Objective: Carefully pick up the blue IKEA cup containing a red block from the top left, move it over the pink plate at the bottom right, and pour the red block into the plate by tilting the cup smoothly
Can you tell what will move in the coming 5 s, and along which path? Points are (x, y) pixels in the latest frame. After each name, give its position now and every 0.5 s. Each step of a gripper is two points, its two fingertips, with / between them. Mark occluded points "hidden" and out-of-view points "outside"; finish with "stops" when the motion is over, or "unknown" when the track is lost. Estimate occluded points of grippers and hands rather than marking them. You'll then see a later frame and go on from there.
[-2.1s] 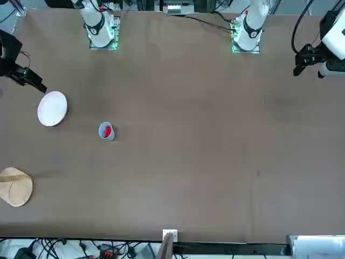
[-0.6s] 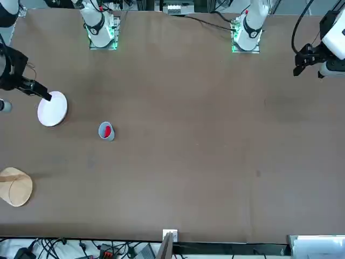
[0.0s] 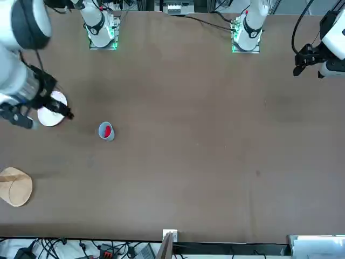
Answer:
left gripper: (72, 119)/(73, 115) (89, 127)/(89, 122) (107, 135)/(105, 129) (114, 138)/(110, 132) (117, 138)/(110, 131) (116, 139)/(109, 132) (117, 139)/(110, 132) (117, 139)/(110, 132) (115, 137)/(111, 133) (113, 136)/(111, 134) (111, 135)/(109, 133)

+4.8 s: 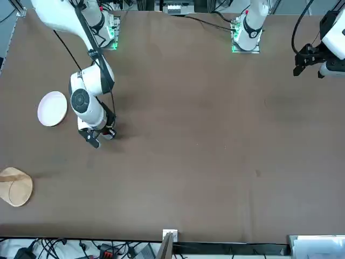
blue cup: (106, 131) (102, 129) (95, 125) (85, 116) (73, 110) (62, 105) (55, 104) (53, 104) (54, 101) (57, 97) (56, 95)
red block: (107, 131) (103, 130) (96, 124) (89, 115) hidden hidden hidden hidden hidden hidden hidden
left gripper: (113, 136)/(111, 134) (109, 135)/(107, 132) (101, 130)/(99, 128) (90, 120)/(89, 117) (78, 112)/(77, 110) (68, 105)/(66, 103) (60, 101)/(59, 100) (54, 97)/(53, 98) (54, 95)/(53, 97) (55, 91)/(54, 92) (53, 88)/(52, 90)

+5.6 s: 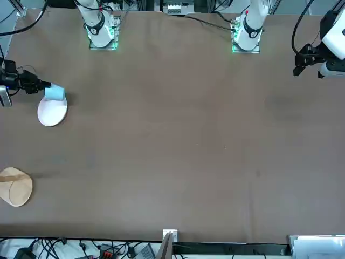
left gripper: (51, 85)/(50, 87) (48, 83)/(48, 85) (47, 82)/(47, 84) stops

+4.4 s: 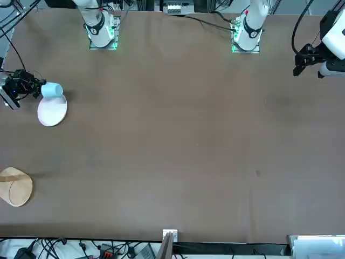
blue cup: (52, 91) (51, 91) (51, 90) (51, 89) (48, 87) (47, 91) (49, 98) (50, 105) (54, 111) (60, 118) (72, 120)
left gripper: (46, 82)/(46, 84) (45, 82)/(45, 84) (45, 81)/(45, 83) (45, 80)/(46, 83) (42, 79)/(43, 81) (41, 82)/(42, 84) (43, 89)/(43, 91) (45, 97)/(45, 99) (51, 104)/(50, 106) (60, 113)/(59, 112) (74, 119)/(72, 118)

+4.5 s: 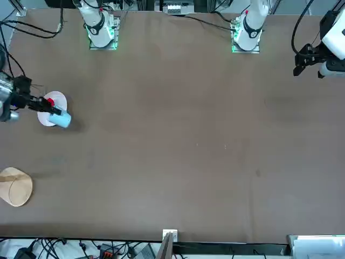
blue cup: (60, 118) (72, 120) (84, 123) (93, 125) (97, 125) (98, 125) (101, 128) stops
left gripper: (60, 113)/(59, 112) (74, 119)/(72, 118) (87, 126)/(86, 124) (96, 130)/(95, 128) (101, 132)/(99, 129) (102, 132)/(100, 129) (106, 135)/(103, 132) (105, 136)/(103, 133) (106, 137)/(103, 132) (106, 138)/(102, 130) (106, 139)/(101, 128)

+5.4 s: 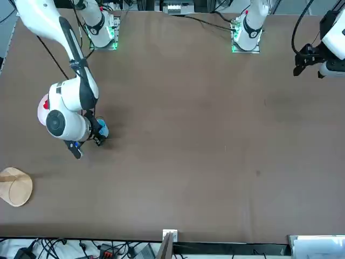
left gripper: (105, 140)/(100, 128) (101, 142)/(96, 132) (96, 145)/(91, 135) (87, 144)/(82, 135) (61, 133)/(59, 124) (46, 122)/(46, 114) (42, 110)/(43, 104) (38, 99)/(40, 94) (37, 96)/(39, 91) stops

